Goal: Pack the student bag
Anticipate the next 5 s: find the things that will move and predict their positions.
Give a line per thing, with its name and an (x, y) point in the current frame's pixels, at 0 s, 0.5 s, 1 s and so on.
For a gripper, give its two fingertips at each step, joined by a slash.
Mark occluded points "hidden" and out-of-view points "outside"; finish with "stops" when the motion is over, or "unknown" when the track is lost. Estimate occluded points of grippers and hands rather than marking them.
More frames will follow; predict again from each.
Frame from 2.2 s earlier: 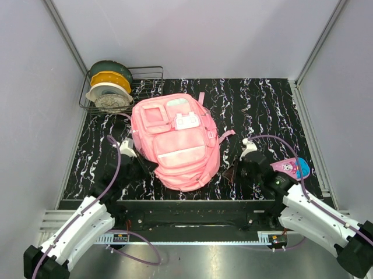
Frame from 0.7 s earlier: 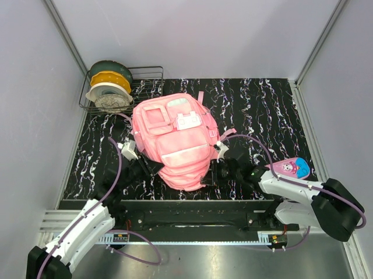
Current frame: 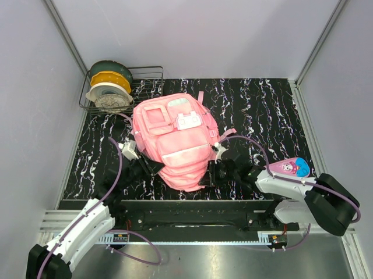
pink backpack: (177, 139) (177, 139) (175, 138) (176, 138) (176, 139) (174, 139) (169, 141) (169, 142) (175, 144) (179, 147) (182, 145)
robot's left gripper: (161, 165)/(164, 164) (162, 165)/(163, 165) (159, 165)/(162, 165) (158, 167)/(166, 162) (170, 186)/(180, 178) (174, 174)/(174, 174) (157, 174)/(158, 174) (156, 175)/(157, 174) (158, 168)/(171, 161) (167, 183)/(180, 178) (178, 179)/(179, 179)
robot's right gripper: (199, 184)/(202, 183) (201, 184)/(201, 184) (206, 179)/(206, 179) (204, 180)/(204, 180) (203, 179)/(203, 179) (204, 179)/(204, 179) (202, 178)/(202, 178) (202, 179)/(202, 179) (206, 183)/(206, 183) (200, 200)/(200, 200) (198, 193)/(198, 193)

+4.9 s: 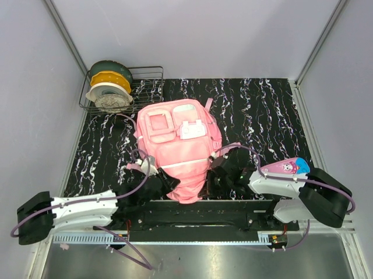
pink backpack: (179, 146) (194, 140) (200, 138) (198, 141) (198, 140) (197, 139) (197, 137) (195, 138) stops
robot's left gripper: (176, 182)/(179, 181) (190, 167)/(192, 167) (173, 158)/(174, 157) (157, 149)/(166, 145) (166, 171)/(176, 167) (176, 179)/(180, 176) (175, 169)/(175, 169) (163, 166)/(163, 166) (162, 166)/(162, 166) (153, 160)/(153, 160) (152, 161)/(152, 161)
robot's right gripper: (199, 195)/(199, 195) (205, 191)/(205, 191) (206, 178)/(206, 178) (211, 188)/(211, 188) (204, 185)/(204, 185) (202, 182)/(202, 182) (207, 184)/(207, 184) (203, 179)/(203, 179) (216, 187)/(216, 187) (222, 178)/(222, 178) (228, 170)/(228, 170)

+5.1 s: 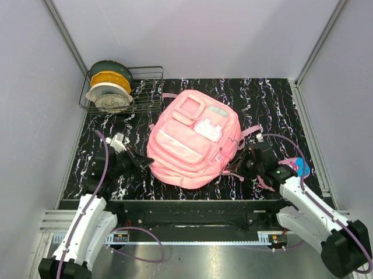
pink backpack: (195, 140) (193, 136) (190, 134) (189, 136) (194, 138) (195, 139) (195, 139) (195, 138) (194, 136) stops
robot's left gripper: (152, 159)/(152, 159) (152, 143)/(152, 143) (150, 137)/(150, 137) (152, 151)/(152, 151) (160, 162)/(160, 162) (160, 166)/(160, 166) (161, 166)/(161, 166) (162, 162)/(162, 162) (157, 158)/(157, 158) (157, 155)/(157, 155) (156, 154)/(156, 154)
robot's right gripper: (228, 169)/(228, 169) (233, 157)/(233, 157) (235, 151)/(235, 151) (232, 151)/(238, 154) (224, 155)/(228, 156) (225, 150)/(230, 152) (224, 146)/(230, 147) (220, 149)/(226, 148) (220, 149)/(225, 148) (216, 148)/(221, 148) (216, 151)/(221, 150)

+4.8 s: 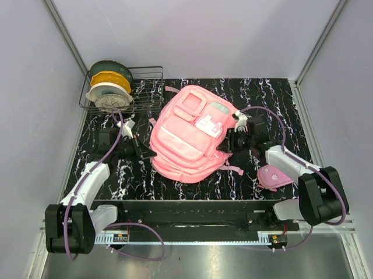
robot's left gripper: (156, 154)/(156, 154) (156, 154)/(156, 154) (156, 152)/(156, 152) (155, 155)/(155, 155) (155, 154)/(155, 154) (155, 152)/(155, 152) (160, 155)/(160, 155) (171, 165)/(171, 165) (174, 171)/(174, 171) (176, 173)/(176, 173) (178, 173)/(178, 173)
robot's right gripper: (217, 148)/(220, 148) (219, 150)/(220, 150) (219, 149)/(219, 149) (213, 160)/(213, 160) (201, 174)/(201, 174) (194, 174)/(194, 174) (192, 175)/(192, 175) (204, 156)/(204, 156) (206, 166)/(206, 166) (206, 178)/(206, 178) (202, 178)/(202, 178)

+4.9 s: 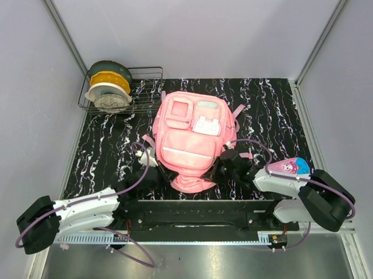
pink backpack: (195, 139) (195, 139) (195, 139) (198, 141) (202, 142) (205, 145) (208, 148) (209, 148) (209, 149) (206, 151) (203, 153)
robot's left gripper: (178, 173)/(178, 173) (164, 161)/(179, 159) (154, 151)/(170, 150) (169, 156)/(169, 156) (170, 152)/(170, 152) (174, 156)/(175, 156) (178, 156)/(179, 156) (175, 156)/(176, 155) (175, 154)/(175, 154) (171, 159)/(172, 159) (163, 156)/(175, 152)
robot's right gripper: (202, 178)/(202, 178) (206, 174)/(206, 174) (209, 174)/(209, 174) (210, 179)/(210, 179) (210, 178)/(210, 178) (196, 181)/(196, 181) (191, 182)/(191, 182) (183, 181)/(183, 181) (180, 180)/(180, 180) (178, 174)/(188, 171) (215, 167)/(227, 171)

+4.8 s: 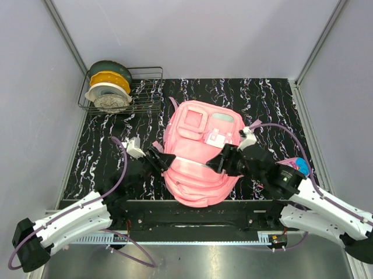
robot's left gripper: (165, 159)/(174, 155) (164, 152)/(179, 150) (165, 154)/(180, 152) (170, 162)/(184, 163) (173, 170)/(185, 172) (174, 179)/(188, 181) (179, 171)/(189, 171) (179, 175)/(190, 175) (177, 177)/(189, 176) (182, 176)/(185, 176) (177, 175)/(177, 175)
robot's right gripper: (207, 163)/(218, 164) (219, 168)/(231, 174) (218, 166)/(229, 172) (215, 166)/(225, 172) (221, 168)/(221, 168) (219, 155)/(219, 155) (220, 152)/(220, 152) (220, 152)/(220, 152) (219, 151)/(219, 151) stops

